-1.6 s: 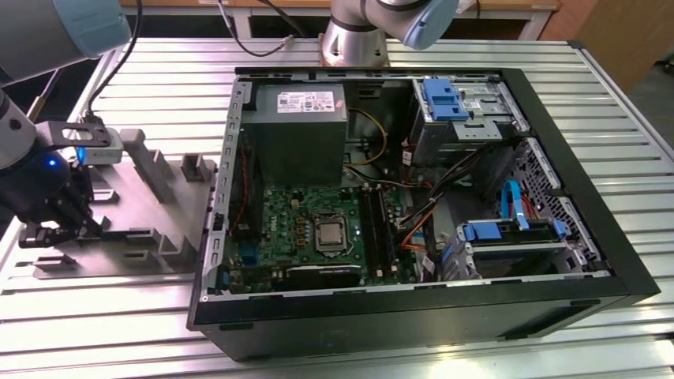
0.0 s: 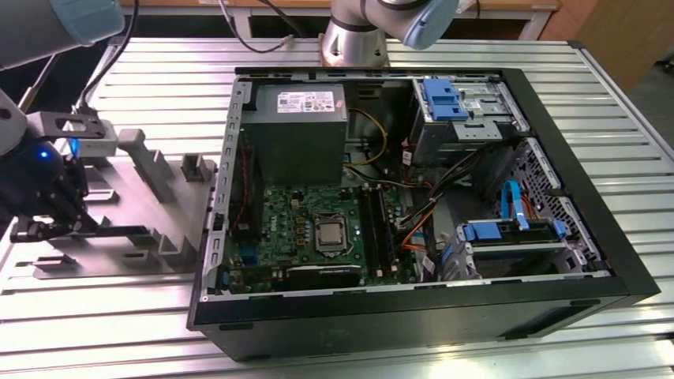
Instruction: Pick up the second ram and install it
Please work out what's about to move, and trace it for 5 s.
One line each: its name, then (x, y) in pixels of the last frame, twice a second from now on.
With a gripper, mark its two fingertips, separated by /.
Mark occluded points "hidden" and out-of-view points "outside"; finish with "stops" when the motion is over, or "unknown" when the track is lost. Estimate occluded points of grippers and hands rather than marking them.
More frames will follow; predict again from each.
blue RAM stick: (93, 232) (88, 228) (84, 224) (81, 221) (77, 216) (72, 212) (67, 207) (63, 202) (57, 196) (51, 190) (45, 182)
gripper: (90, 230)/(89, 230) (86, 226)/(85, 227) (82, 222)/(81, 223) (77, 218)/(77, 219) (72, 213)/(71, 214) (67, 208)/(66, 209) (63, 205)/(62, 206) (58, 200)/(57, 201) (50, 193)/(50, 194) (42, 186)/(41, 187) (34, 178)/(33, 180)

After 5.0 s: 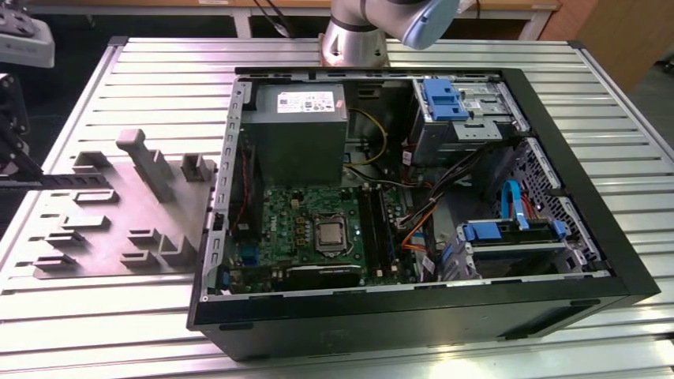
blue RAM stick: (45, 182) (39, 176) (32, 169) (27, 161) (22, 154) (19, 147) (16, 139) (14, 129) (12, 117) (10, 105) (8, 96)
gripper: (34, 178)/(33, 180) (27, 172)/(26, 173) (19, 165)/(18, 166) (9, 156)/(8, 157) (2, 149)/(1, 150) outside outside outside outside outside outside

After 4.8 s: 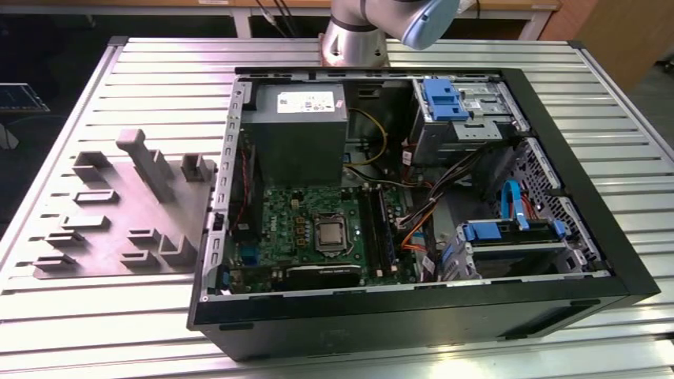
blue RAM stick: (8, 98) (7, 93) (8, 91) (10, 91) (16, 90) (23, 90) (30, 90) (46, 89) (68, 89) (94, 89) (119, 88)
gripper: outside outside outside outside outside outside (6, 83)/(5, 84) (31, 83)/(31, 84) (57, 83)/(56, 84) (85, 83)/(85, 84) (114, 83)/(113, 84)

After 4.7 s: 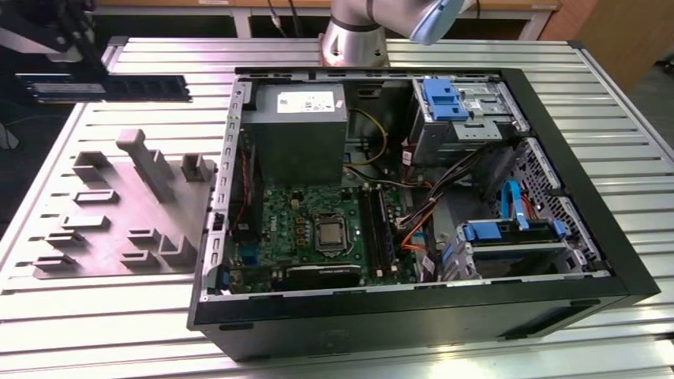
blue RAM stick: (104, 88) (129, 88) (153, 88) (177, 88) (202, 87) (227, 87) (253, 87) (279, 87) (304, 87) (323, 88) (324, 90)
gripper: (97, 83)/(96, 84) (125, 83)/(124, 84) (143, 83)/(143, 84) (167, 83)/(166, 84) (193, 83)/(193, 84) (218, 83)/(218, 84) (245, 83)/(245, 84) (271, 84)/(271, 85) (296, 84)/(296, 85) (313, 84)/(313, 85) (314, 85)/(314, 86)

